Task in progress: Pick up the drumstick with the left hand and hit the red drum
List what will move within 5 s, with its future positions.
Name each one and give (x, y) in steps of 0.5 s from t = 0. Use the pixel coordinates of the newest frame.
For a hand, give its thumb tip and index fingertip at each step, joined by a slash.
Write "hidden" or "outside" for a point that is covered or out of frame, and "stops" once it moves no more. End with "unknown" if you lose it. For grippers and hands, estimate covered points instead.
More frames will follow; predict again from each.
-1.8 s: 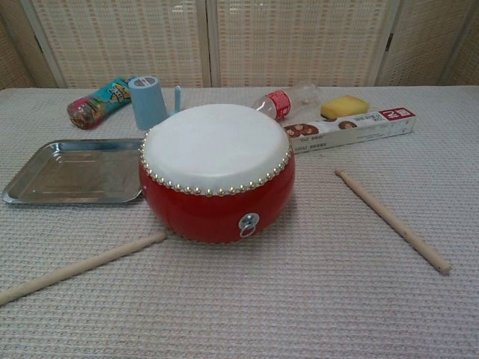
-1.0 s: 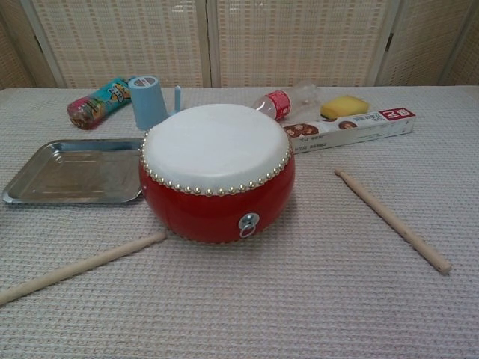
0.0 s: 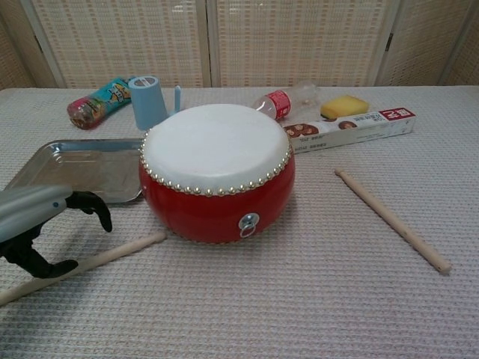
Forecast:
wooden drumstick: (81, 267) (81, 267) (81, 266) (84, 269) (89, 268) (93, 267) (94, 259) (78, 226) (47, 179) (22, 163) (17, 166)
left robot hand: (76, 263)/(109, 230) (97, 273)/(126, 238) (101, 268)/(127, 241) (97, 275)/(121, 253) (103, 275)/(125, 255) (108, 275)/(127, 260) (108, 272)/(123, 263) (88, 235)/(100, 221) (46, 181)/(52, 163) (12, 162)/(13, 136) (11, 162)/(17, 139)

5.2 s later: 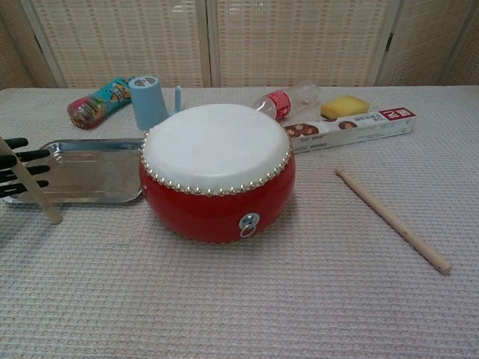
wooden drumstick: (17, 167) (16, 167) (32, 163) (60, 158) (36, 162) (18, 177) (14, 183) (28, 174) (30, 175) (27, 177) (20, 183)
left robot hand: (16, 160)/(27, 141) (34, 152)/(40, 133) (58, 151)/(56, 137) (74, 154)/(68, 146) (53, 152)/(48, 150) (39, 157)/(32, 154) (43, 161)/(36, 161) (56, 168)/(52, 173) (52, 176)/(50, 179) (52, 185)/(48, 184) (56, 191)/(48, 185)

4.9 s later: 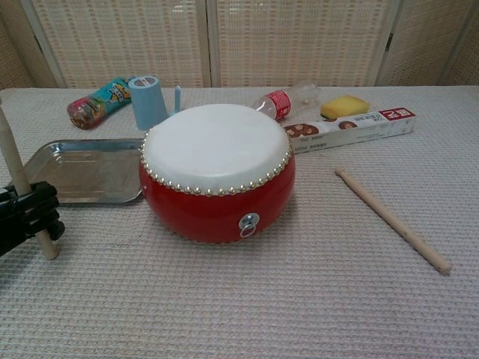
wooden drumstick: (21, 182) (15, 188) (13, 194) (18, 187) (10, 161) (46, 108) (103, 85) (154, 96) (153, 87) (148, 100) (147, 97)
left robot hand: (55, 190)/(48, 185) (59, 197)/(49, 188) (53, 200)/(36, 196) (54, 204)/(37, 199) (46, 185)/(31, 178) (63, 136)/(59, 122) (98, 108)/(102, 93) (136, 114)/(144, 102) (138, 109)/(146, 95) (131, 117)/(140, 105) (131, 117)/(140, 104)

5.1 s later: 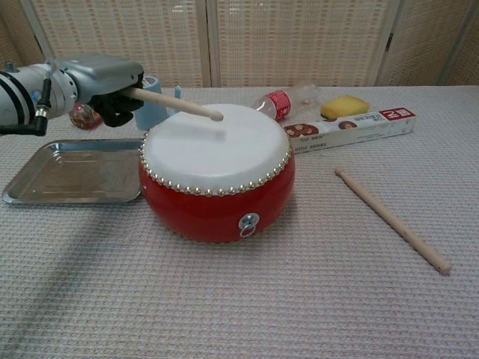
wooden drumstick: (147, 96) (144, 72) (148, 100) (145, 87) (144, 75) (145, 91) (142, 86) (139, 89) (118, 88) (86, 78) (84, 113)
left robot hand: (132, 116)/(140, 103) (135, 102)/(141, 87) (133, 120)/(142, 108) (132, 110)/(139, 97) (134, 104)/(140, 89) (133, 115)/(140, 101) (131, 112)/(138, 98) (128, 114)/(135, 99) (109, 112)/(115, 99) (82, 107)/(85, 91) (76, 136)/(82, 123)

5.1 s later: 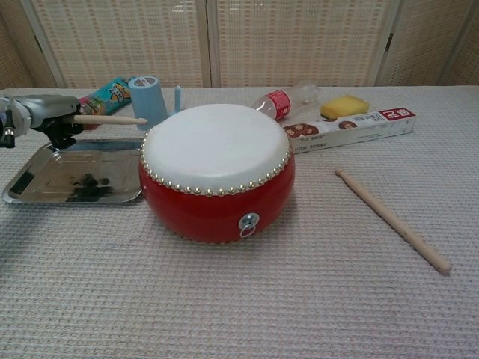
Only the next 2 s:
wooden drumstick: (84, 120) (94, 131) (94, 128) (101, 144) (107, 153)
left robot hand: (75, 141)/(81, 129) (80, 143)/(98, 132) (79, 141)/(103, 103) (77, 145)/(100, 102) (52, 122)/(70, 71)

